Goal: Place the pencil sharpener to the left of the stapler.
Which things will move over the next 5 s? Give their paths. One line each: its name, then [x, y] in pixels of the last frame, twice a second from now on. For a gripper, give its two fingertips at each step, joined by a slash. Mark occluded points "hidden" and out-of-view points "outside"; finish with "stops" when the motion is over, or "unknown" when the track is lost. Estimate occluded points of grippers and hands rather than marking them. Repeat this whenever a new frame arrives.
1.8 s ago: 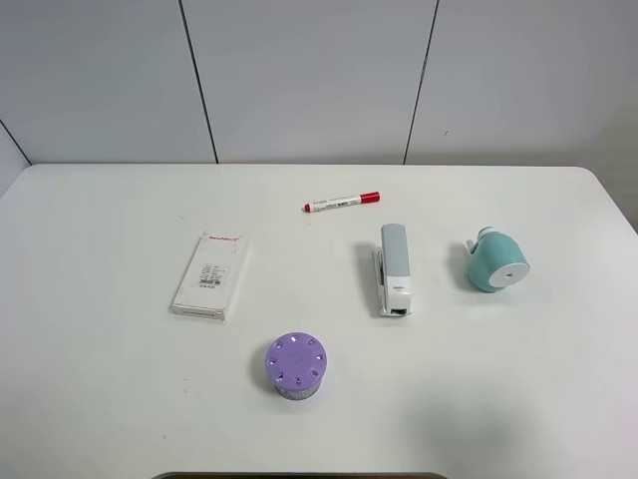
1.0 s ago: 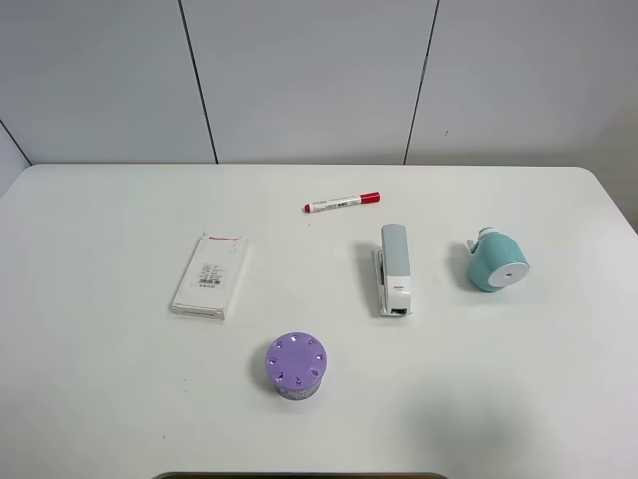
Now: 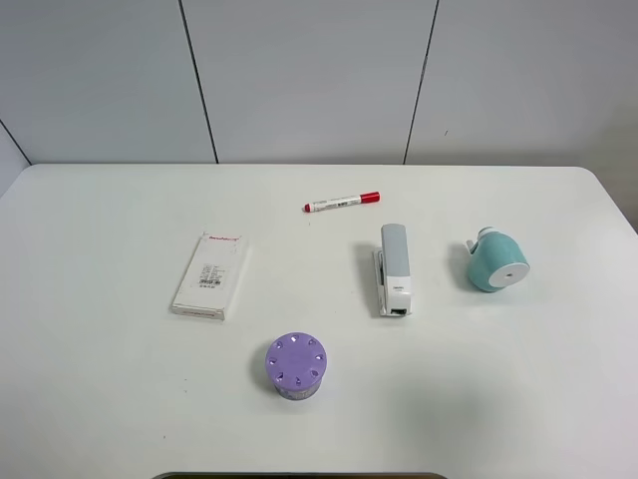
teal pencil sharpener: [497, 260] [497, 260] [497, 260] [497, 260] [497, 260] [497, 260] [497, 261] [495, 261] [493, 261] [492, 259] [494, 245]
black robot gripper: outside outside outside [494, 216]/[564, 213] [480, 246]/[543, 241] [470, 260]/[529, 254] [464, 268]/[522, 262] [464, 271]/[518, 263] [463, 273]/[515, 265] [463, 273]/[513, 264] [464, 260]/[516, 250]

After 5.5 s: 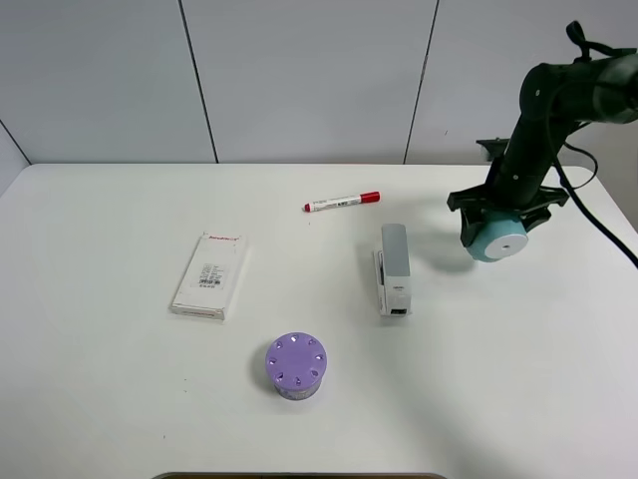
teal pencil sharpener: [495, 232] [433, 224] [370, 216] [307, 208] [306, 233] [308, 259] [309, 273] stops
black robot gripper: [466, 246]/[518, 236] [403, 242]/[454, 225] [340, 237]/[390, 215] [277, 232]/[327, 205] [279, 257]/[325, 231] [284, 284]/[326, 258] [288, 298]/[328, 272] [288, 300]/[328, 272] [280, 281]/[325, 253] [265, 247]/[319, 219] [254, 204]/[317, 176]

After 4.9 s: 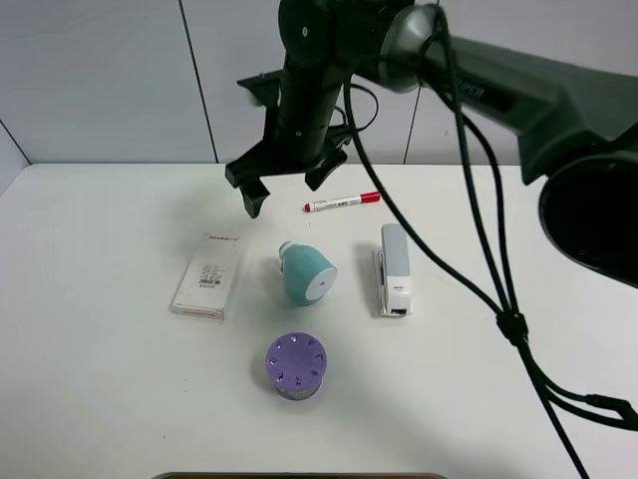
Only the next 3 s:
black robot gripper: [253, 218]/[314, 190] [304, 182]/[375, 150] [407, 198]/[481, 179] [542, 261]/[591, 273] [620, 317]/[636, 334] outside outside

